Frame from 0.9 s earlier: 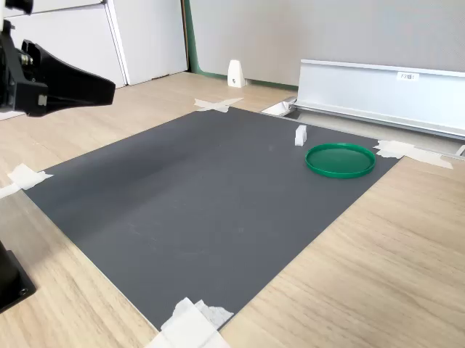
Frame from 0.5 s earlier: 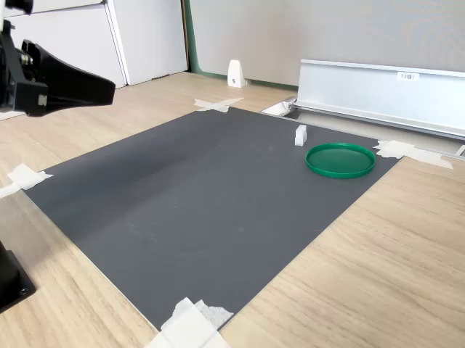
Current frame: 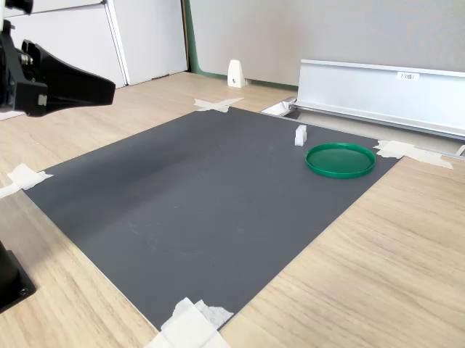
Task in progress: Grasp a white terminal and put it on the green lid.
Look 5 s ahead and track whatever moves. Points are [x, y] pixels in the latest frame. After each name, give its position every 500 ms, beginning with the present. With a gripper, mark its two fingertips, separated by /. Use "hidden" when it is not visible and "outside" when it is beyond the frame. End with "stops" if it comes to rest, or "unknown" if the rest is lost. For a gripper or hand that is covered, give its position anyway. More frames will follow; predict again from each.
white terminal block: [301, 136] [301, 136] [301, 136] [301, 136] [301, 136] [301, 136] [301, 136] [301, 136] [301, 136] [301, 136] [306, 127]
gripper: [108, 87]/[108, 87] [136, 62]/[136, 62] [199, 1]/[199, 1] outside [237, 13]/[249, 11] [251, 18]/[309, 13] [269, 65]/[324, 63] [275, 92]/[324, 92] [279, 123]/[326, 126] [280, 128]/[326, 131] [288, 134]/[313, 136]

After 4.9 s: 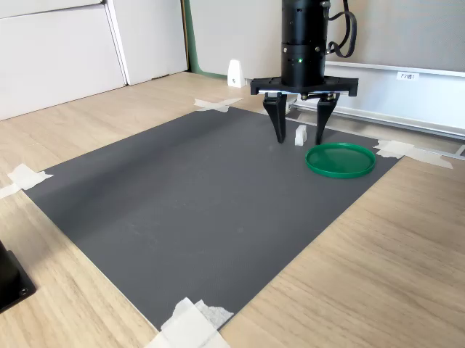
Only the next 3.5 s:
white terminal block: [301, 136] [326, 94] [352, 51] [348, 104] [345, 139] [342, 146] [339, 154] [338, 158]
gripper: [283, 134]/[318, 136] [296, 120]/[302, 120] [359, 58]/[368, 57] [345, 132]/[354, 132] [335, 145]/[343, 145] [315, 138]/[369, 136] outside outside

